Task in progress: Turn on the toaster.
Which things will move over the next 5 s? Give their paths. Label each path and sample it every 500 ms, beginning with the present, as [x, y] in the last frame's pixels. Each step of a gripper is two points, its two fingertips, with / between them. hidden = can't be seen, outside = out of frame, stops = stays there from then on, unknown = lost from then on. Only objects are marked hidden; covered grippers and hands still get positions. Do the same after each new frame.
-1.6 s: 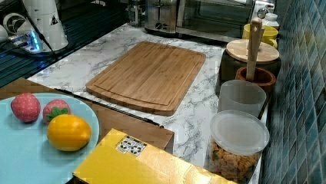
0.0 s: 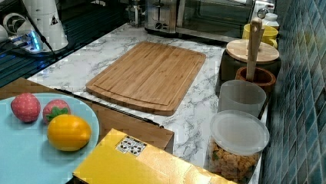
toaster lever: [158, 5] [158, 5] [158, 5] [158, 5] [158, 5] [158, 5] [158, 5] [158, 8] [158, 13] [158, 19] [158, 20]
black robot gripper: outside outside outside outside outside outside outside [157, 6]/[161, 6] [157, 11]/[161, 12] [156, 17]/[160, 17] [156, 18]/[160, 18]

